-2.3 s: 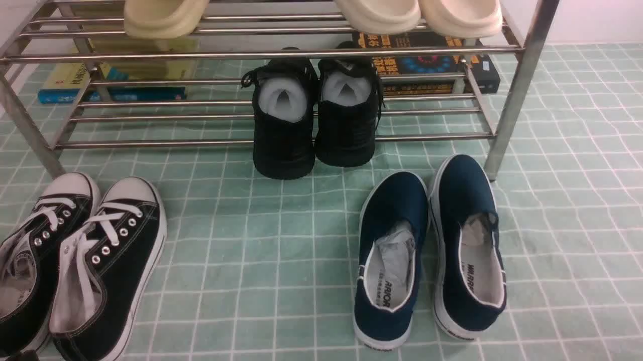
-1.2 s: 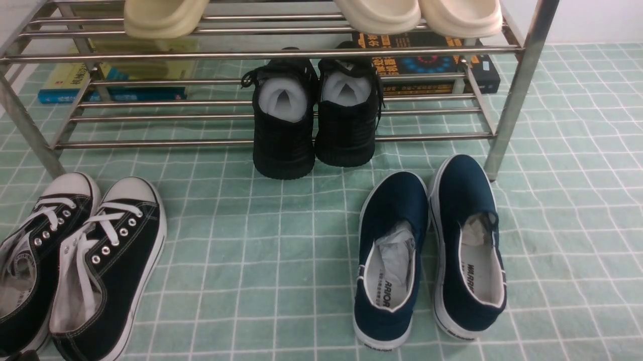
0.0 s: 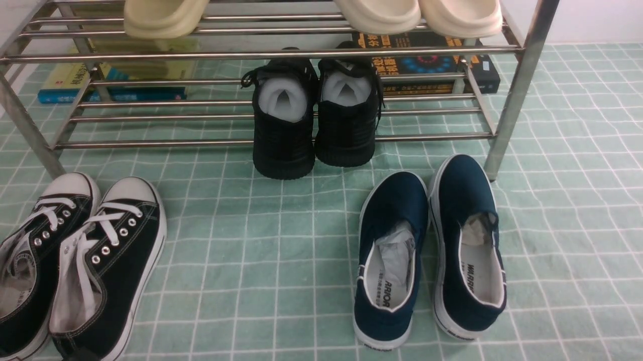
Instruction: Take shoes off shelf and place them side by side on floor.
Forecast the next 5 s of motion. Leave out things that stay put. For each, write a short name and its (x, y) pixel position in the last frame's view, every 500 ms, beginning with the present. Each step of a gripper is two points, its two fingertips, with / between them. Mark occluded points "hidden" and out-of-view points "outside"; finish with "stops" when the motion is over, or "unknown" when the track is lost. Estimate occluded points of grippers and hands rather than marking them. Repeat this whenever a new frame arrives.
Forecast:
black knit sneaker with white side dashes: (283, 114) (283, 114) (283, 114) (283, 114) (283, 114) (252, 149) (212, 191) (194, 228) (191, 259) (191, 266) (191, 266)
robot's left gripper: outside/(87, 360) (30, 292)/(32, 289) (93, 286)/(93, 286) (209, 150)/(229, 143) (247, 112)/(277, 97) (262, 123)/(274, 118) (204, 131)/(206, 131) (151, 230)/(153, 229) (131, 269)/(151, 256) (158, 156)/(178, 149) (213, 154)/(215, 153)

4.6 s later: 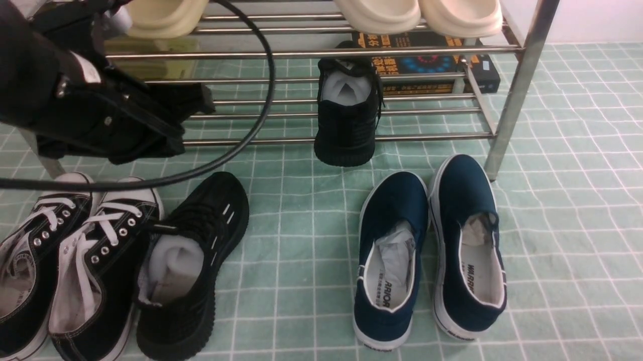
black knit sneaker with white tongue label: (348, 107) (348, 107) (348, 107) (348, 107) (348, 107) (348, 107) (347, 109) (342, 127) (335, 150) (329, 173) (307, 206)
robot's left gripper: (173, 146)/(179, 144) (210, 154)/(214, 153) (155, 152)/(161, 152) (19, 187)/(21, 186) (21, 189)/(24, 189) (20, 190)/(24, 189) (19, 190)/(25, 189) (18, 192)/(24, 191) stops
robot's right gripper: outside outside outside (581, 224)/(582, 225) (390, 153)/(395, 154) (364, 102)/(392, 110) (344, 110)/(373, 122) (358, 143)/(359, 143) (322, 184)/(323, 184) (350, 163)/(352, 164) (325, 221)/(327, 222)

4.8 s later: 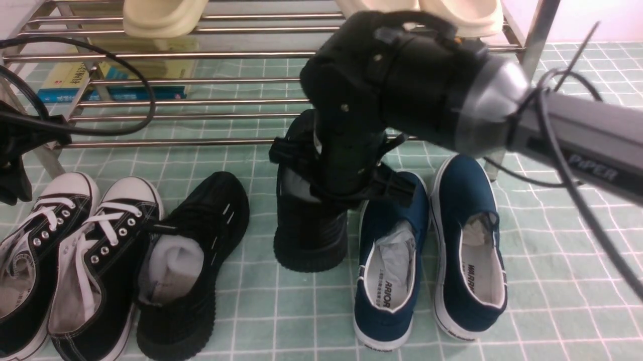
black knit sneaker with white tongue label: (311, 194) (299, 230) (293, 252) (295, 257) (297, 262) stops
robot's left gripper: (15, 194)/(25, 192) (15, 194)/(25, 192) (6, 195)/(18, 193) (3, 197)/(15, 195) outside/(13, 202) outside/(14, 209) (7, 213)/(22, 209) outside/(12, 209) outside outside outside
robot's right gripper: (335, 204)/(337, 204) (305, 251)/(308, 252) (309, 258)/(313, 260) (278, 235)/(320, 234) (314, 63)/(366, 42) outside (593, 235)/(593, 234) (547, 296)/(548, 294) (587, 334)/(589, 333) outside outside

